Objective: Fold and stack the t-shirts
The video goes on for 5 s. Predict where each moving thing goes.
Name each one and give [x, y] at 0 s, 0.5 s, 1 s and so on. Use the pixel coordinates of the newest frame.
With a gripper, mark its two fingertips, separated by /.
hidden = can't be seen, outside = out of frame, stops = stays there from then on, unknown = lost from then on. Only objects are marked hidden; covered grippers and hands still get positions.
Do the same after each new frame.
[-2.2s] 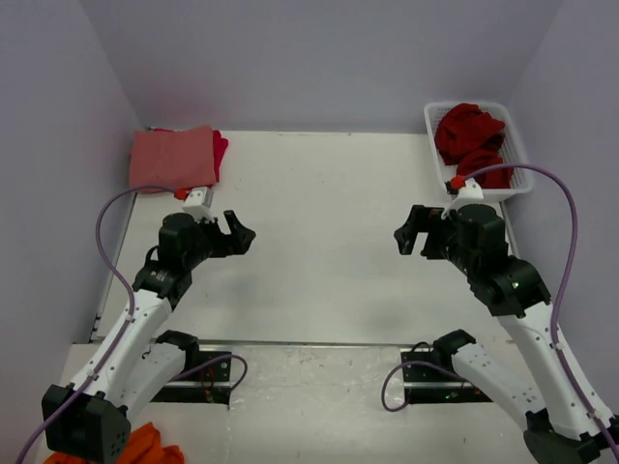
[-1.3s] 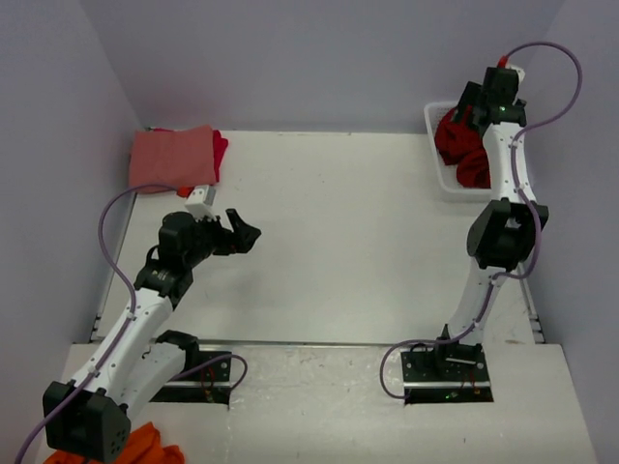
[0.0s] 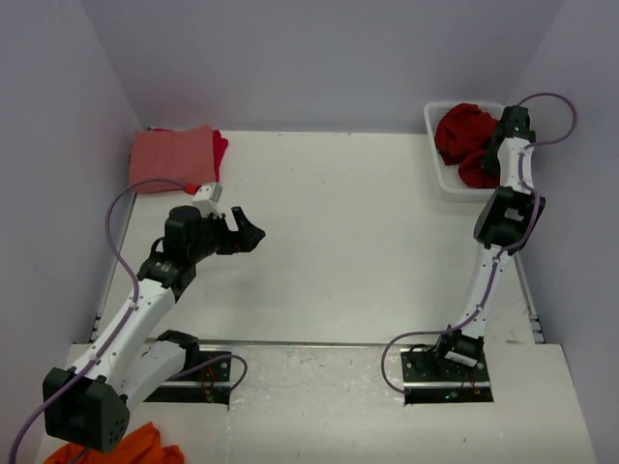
dark red t-shirt: [471, 145] [467, 138] [457, 135] [446, 127] [422, 158] [362, 239] [339, 236] [334, 233] stops
robot's left gripper: [237, 233]/[263, 232] [238, 233]/[264, 233] [236, 233]/[263, 233] [235, 240]/[261, 241] [233, 231]/[260, 231] [222, 219]/[250, 219] [220, 222]/[249, 221] [240, 227]/[266, 225] [257, 188]/[283, 186] [261, 175]/[284, 175] [253, 170]/[273, 169]
robot's right gripper: [492, 175]/[492, 175] [483, 154]/[483, 154] [445, 94]/[445, 94] [463, 18]/[463, 18] [478, 40]/[478, 40] [388, 98]/[388, 98] [326, 125]/[357, 115] [369, 206]/[399, 200] [339, 278]/[362, 269] [355, 297]/[374, 292] [350, 319]/[366, 314]

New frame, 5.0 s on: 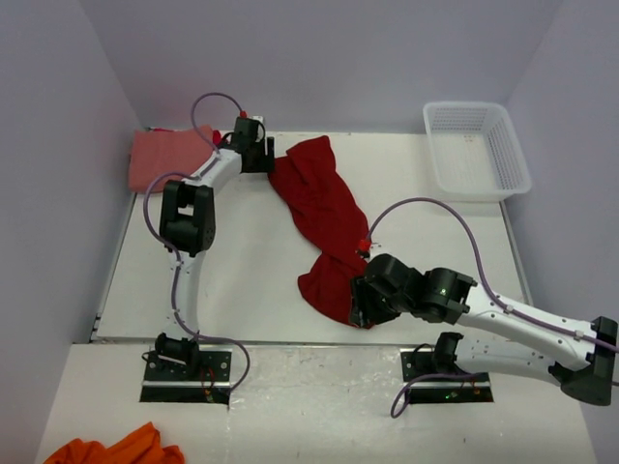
dark red t-shirt: [334, 233] [334, 233] [331, 231] [324, 229] [324, 229] [306, 211] [287, 207] [291, 223] [323, 221] [320, 206] [309, 241]
robot's left gripper: [253, 170]/[273, 169] [270, 169]/[273, 169] [264, 172]/[264, 172] [250, 166]/[250, 166] [249, 171]/[249, 171] [243, 159]/[243, 159] [159, 92]/[159, 92] [158, 141]/[158, 141] [195, 206]/[195, 206] [198, 187]/[198, 187] [152, 167]/[152, 167]
robot's right gripper: [350, 319]/[366, 314] [340, 328]/[355, 323] [328, 337]/[359, 328] [351, 318]/[380, 319] [356, 322]/[368, 323] [370, 294]/[370, 294] [425, 186]/[425, 186] [460, 162]/[460, 162] [406, 163]/[406, 163] [410, 150]/[410, 150] [493, 178]/[493, 178]

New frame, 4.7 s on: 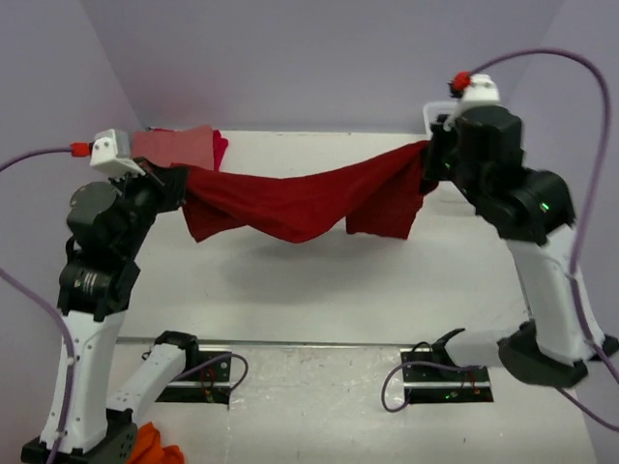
dark red t-shirt: [307, 196] [309, 261] [324, 235] [324, 226] stops
robot's left gripper: [186, 166]/[186, 166] [162, 160]/[162, 160] [218, 214]/[218, 214] [190, 190]/[223, 179] [226, 269]/[257, 262] [219, 294]/[248, 284] [218, 293]/[242, 282] [213, 290]/[231, 280] [228, 279]/[228, 279] stops
robot's right gripper: [428, 149]/[428, 149] [467, 168]/[467, 168] [384, 163]/[384, 163] [386, 161]/[422, 159] [395, 213]/[428, 214] [394, 206]/[428, 207] [395, 207]/[429, 208] [397, 210]/[430, 211] [397, 212]/[429, 215] [405, 243]/[430, 264] [423, 249]/[440, 273]

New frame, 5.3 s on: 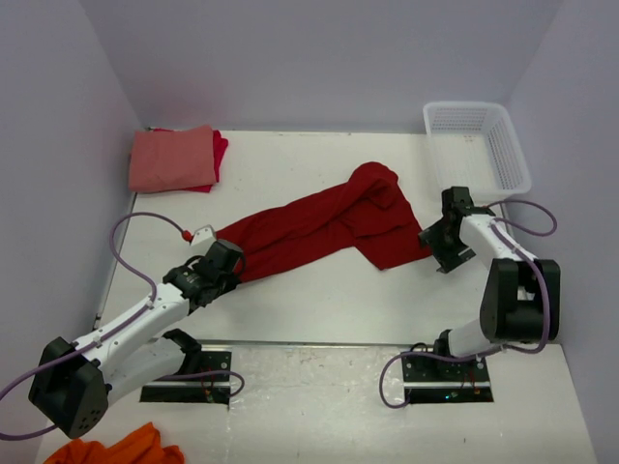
dark red t-shirt: [327, 225] [327, 225] [329, 225] [331, 224] [332, 224] [333, 224] [333, 224] [333, 224] [331, 227] [324, 236] [313, 270]
robot's left gripper: [229, 279]/[229, 279] [232, 279]/[232, 279] [234, 277]/[234, 277] [238, 274]/[238, 274] [241, 270]/[241, 270] stops
robot's right gripper: [423, 249]/[438, 269] [422, 247]/[437, 263] [426, 239]/[438, 251] [420, 239]/[434, 251] [426, 246]/[429, 248] [417, 244]/[423, 246] [401, 217]/[401, 217] [375, 238]/[375, 238] [367, 253]/[367, 253] [337, 263]/[337, 263] [293, 293]/[293, 293]

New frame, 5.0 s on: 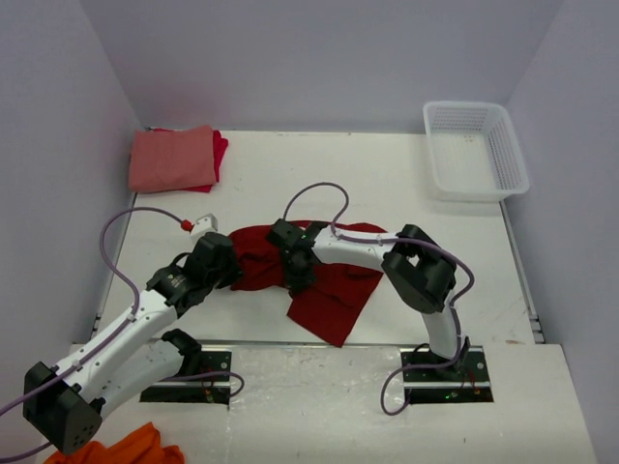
dark red t-shirt: [313, 270] [317, 268] [317, 268] [317, 268] [317, 268] [317, 268] [316, 265] [305, 239] [302, 194] [341, 201] [345, 236]
robot's left gripper: [239, 268]/[239, 268] [239, 269]/[239, 269] [239, 269]/[239, 269] [238, 269]/[238, 269] [238, 269]/[238, 269] [238, 270]/[238, 270] [238, 271]/[238, 271] [226, 213]/[226, 213] [169, 157]/[169, 157] [157, 132]/[157, 132] [96, 147]/[96, 147]
robot's right gripper: [293, 293]/[293, 293] [329, 294]/[357, 290] [343, 340]/[358, 337] [340, 336]/[356, 334] [336, 337]/[352, 336] [334, 341]/[342, 341] [345, 329]/[345, 329] [396, 192]/[396, 192] [478, 114]/[478, 114] [544, 135]/[544, 135] [604, 166]/[604, 166]

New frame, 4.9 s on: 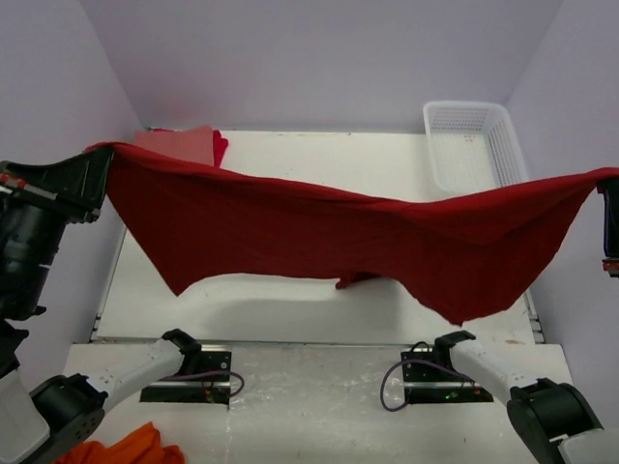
dark red t-shirt: [346, 232] [339, 249] [328, 196] [317, 111] [337, 205] [338, 247] [330, 226] [338, 199] [340, 201] [341, 199] [316, 171]
robot's left gripper: [109, 143]/[109, 143] [102, 132]/[102, 132] [225, 74]/[225, 74] [149, 85]/[149, 85] [88, 87]/[88, 87] [236, 168]/[236, 168] [230, 166]/[230, 166] [227, 169]/[227, 169] [238, 187]/[238, 187] [237, 185]/[237, 185] [174, 119]/[174, 119]
robot's right gripper: [613, 165]/[613, 165] [579, 135]/[579, 135] [429, 35]/[429, 35] [517, 64]/[517, 64] outside [405, 79]/[405, 79] [398, 101]/[398, 101] [396, 117]/[396, 117] [398, 139]/[398, 139] [404, 118]/[404, 118] [516, 92]/[516, 92]

